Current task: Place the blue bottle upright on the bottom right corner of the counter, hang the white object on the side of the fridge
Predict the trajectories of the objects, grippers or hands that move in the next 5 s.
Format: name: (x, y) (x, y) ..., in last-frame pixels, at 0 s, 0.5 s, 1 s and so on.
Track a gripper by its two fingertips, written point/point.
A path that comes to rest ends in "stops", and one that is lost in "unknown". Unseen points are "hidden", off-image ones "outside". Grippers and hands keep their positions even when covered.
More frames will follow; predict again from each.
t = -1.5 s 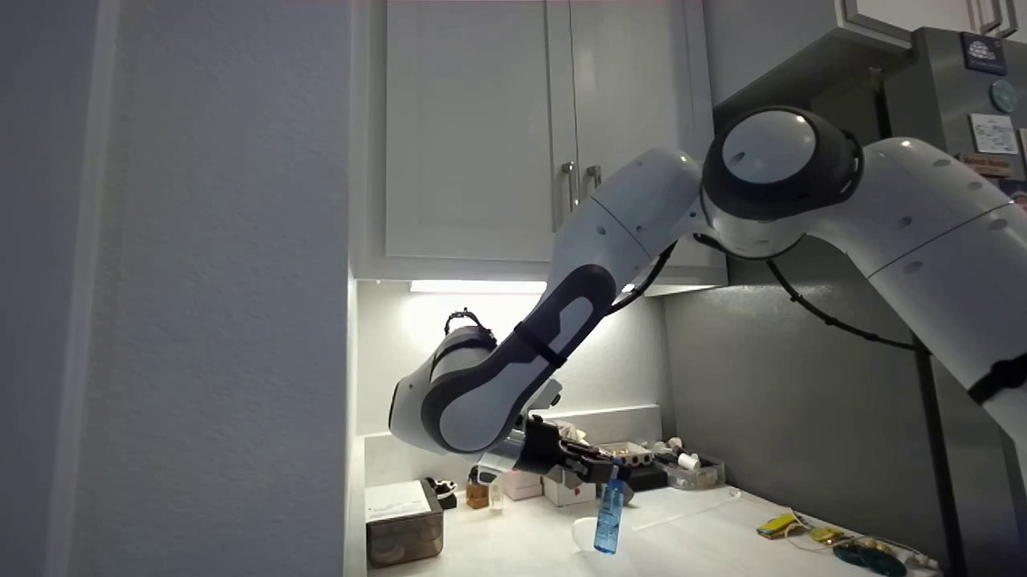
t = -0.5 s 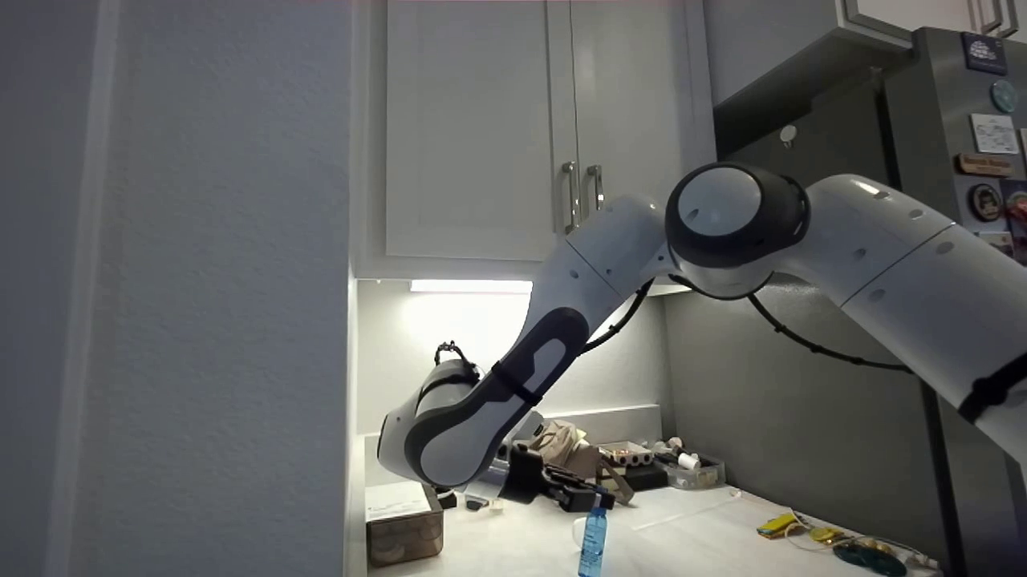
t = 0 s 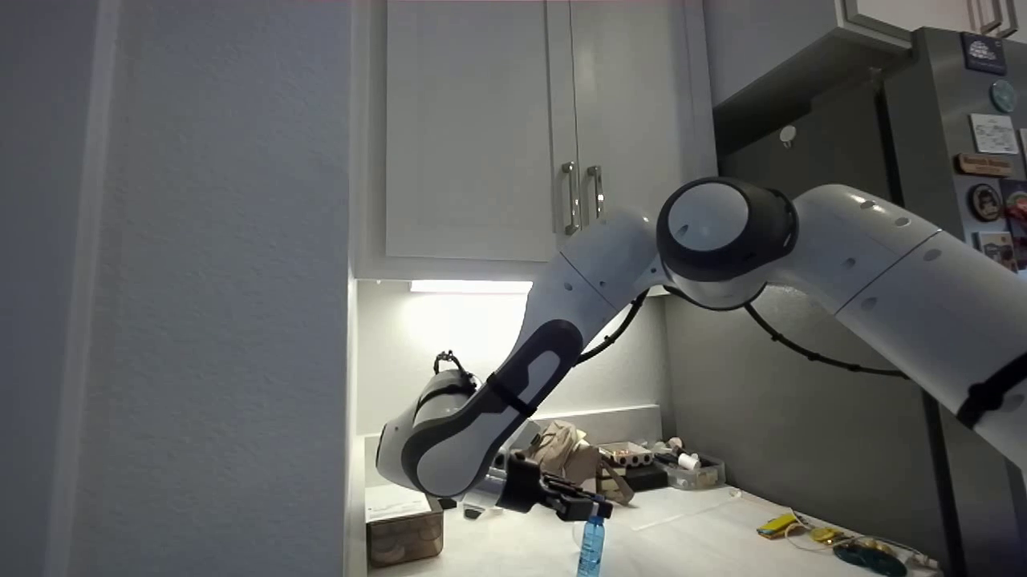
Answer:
gripper: (604, 506)/(610, 512) (601, 505)/(608, 513) (587, 495)/(605, 515) (580, 488)/(599, 510) (572, 473)/(590, 495) (560, 445)/(576, 466) (555, 425)/(570, 446) (585, 421)/(607, 448) (628, 411)/(650, 451) (656, 383)/(663, 420) (634, 408)/(629, 435)

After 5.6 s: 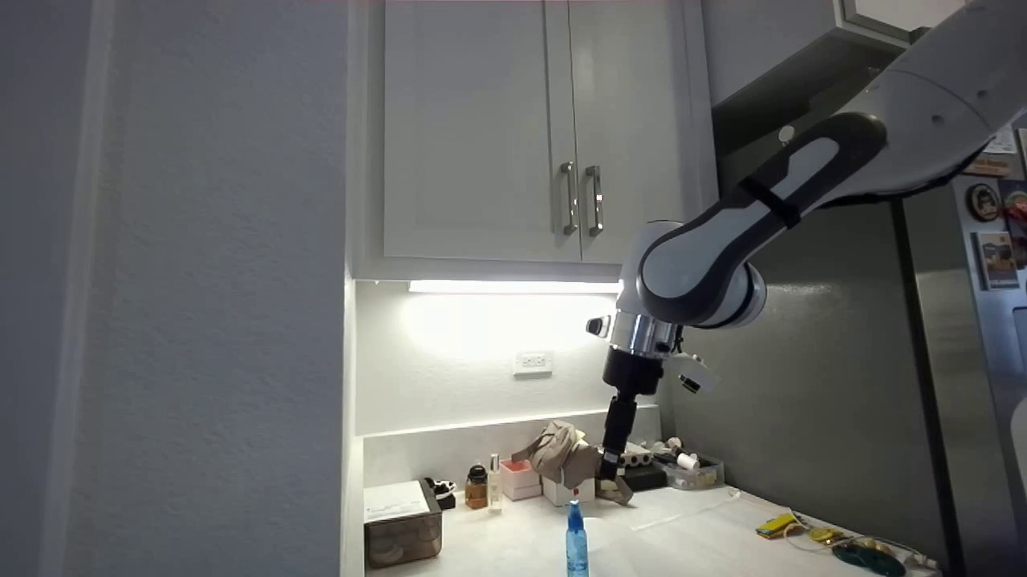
blue spray bottle: (578, 548) (578, 548) (578, 548) (578, 548) (578, 548) (578, 548) (576, 546) (572, 546) (555, 547) (515, 550) (480, 552)
gripper: (612, 453)/(607, 475) (598, 465)/(591, 488) (590, 471)/(580, 492) (570, 483)/(559, 502) (572, 491)/(562, 508) (578, 500)/(570, 514) (574, 508)/(572, 512) (572, 508)/(570, 511) (555, 512)/(554, 516) (511, 513)/(510, 518) (467, 514)/(465, 519)

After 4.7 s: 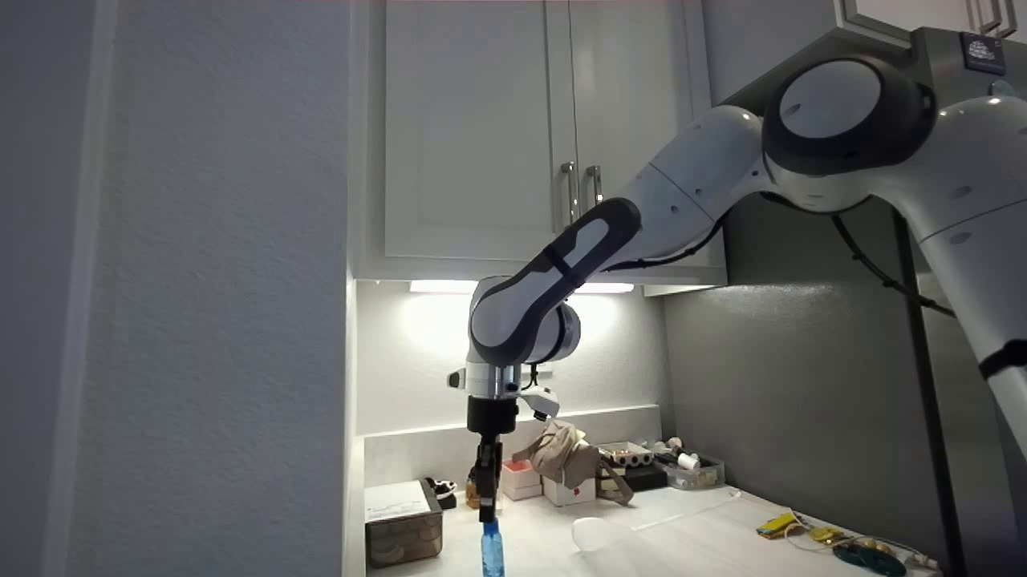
blue spray bottle: (493, 551) (469, 553) (445, 554) (427, 555) (419, 551) (414, 549) (411, 550) stops
gripper: (489, 514)/(488, 518) (451, 515)/(449, 519) (434, 515)/(433, 520) (424, 517)/(423, 522) (417, 514)/(416, 519) (409, 515)/(408, 519) (403, 516)/(402, 520) (404, 512)/(401, 526) (404, 500)/(398, 522) (401, 490)/(396, 512) (416, 470)/(412, 492)

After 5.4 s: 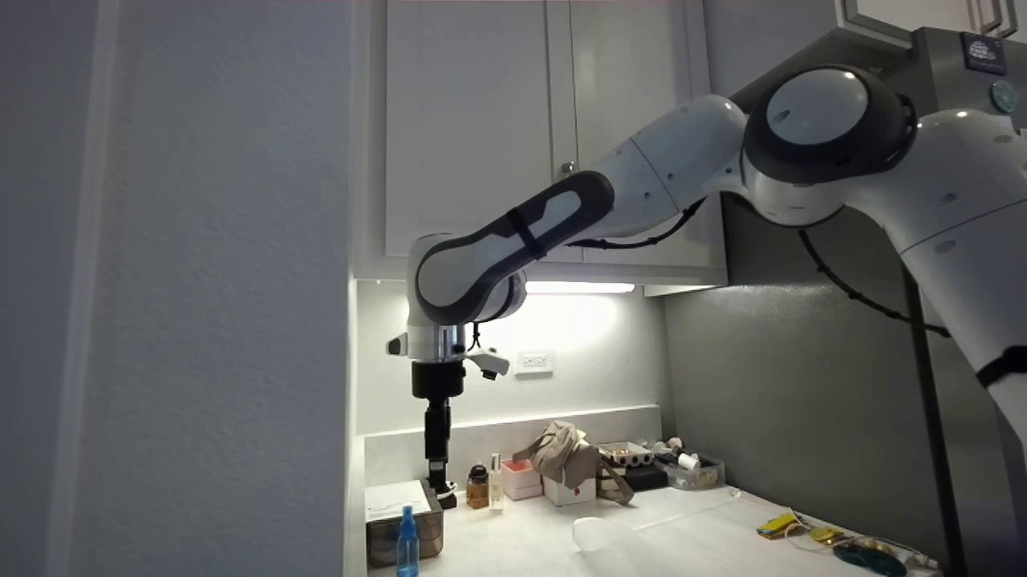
gripper: (440, 462)/(437, 484) (482, 460)/(481, 484) (537, 455)/(528, 483) (546, 454)/(538, 483) (532, 448)/(513, 478) (567, 413)/(536, 435) (631, 386)/(595, 401) (692, 371)/(653, 381) (735, 368)/(696, 378) (763, 383)/(724, 392) (788, 406)/(748, 416)

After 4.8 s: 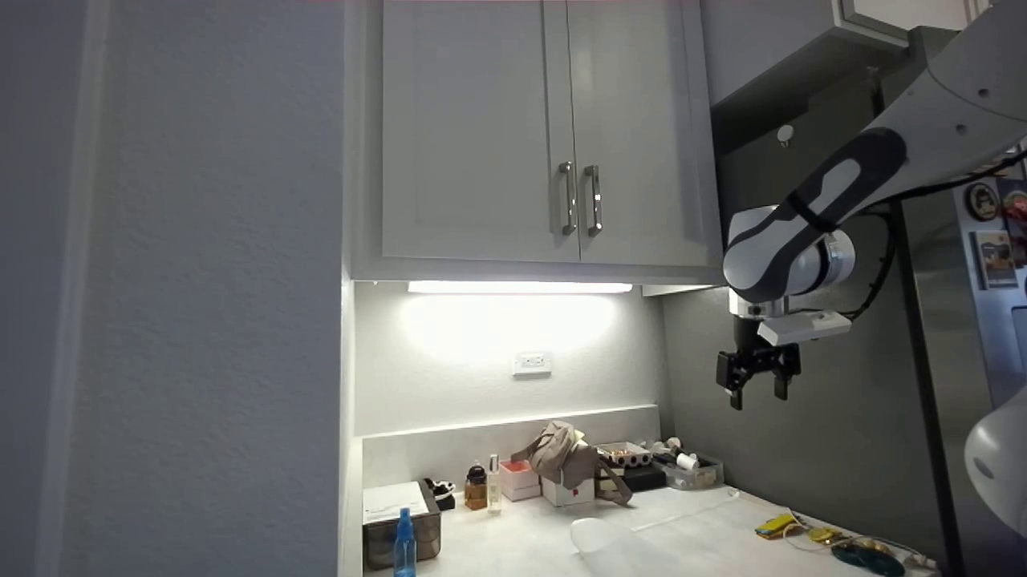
gripper: (779, 396)/(738, 406) (796, 420)/(756, 430) (807, 449)/(766, 459) (807, 469)/(762, 474) (806, 485)/(758, 487) (820, 509)/(768, 509) (826, 521)/(777, 521) (812, 529)/(793, 529) (802, 529)/(801, 529) (792, 501)/(792, 501) (783, 431)/(783, 431)

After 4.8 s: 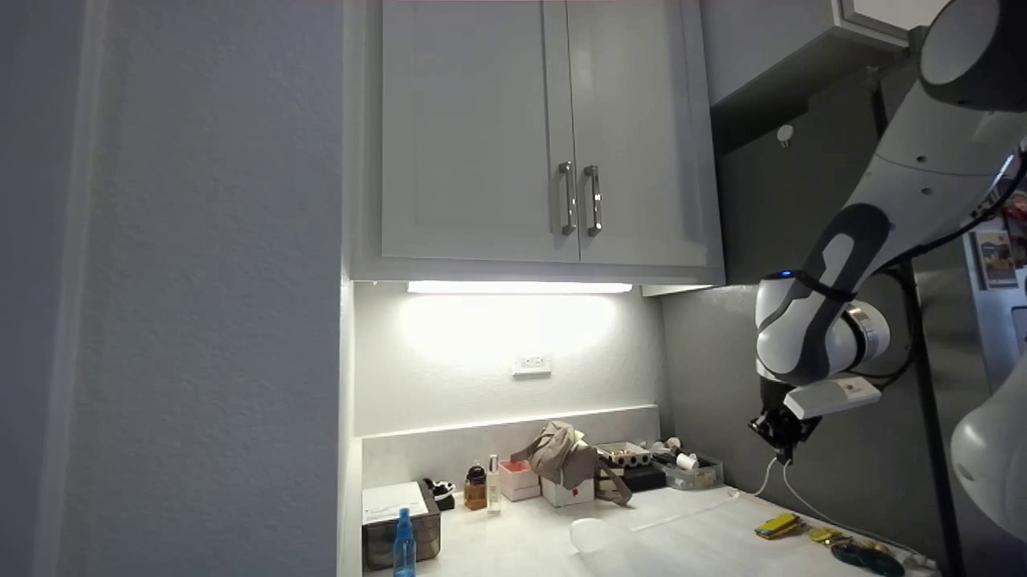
white mesh earring organizer: (732, 542) (735, 536) (737, 526) (734, 514) (728, 497) (726, 476) (724, 453) (741, 424) (760, 394) (779, 377) (797, 364)
gripper: (785, 460)/(785, 460) (786, 395)/(785, 395) (785, 349)/(785, 350) (766, 316)/(766, 316) (755, 284)/(754, 285) (747, 246)/(746, 246) (747, 204)/(746, 204) (751, 163)/(751, 164) (763, 121)/(763, 121) (776, 106)/(776, 106) (776, 108)/(775, 108)

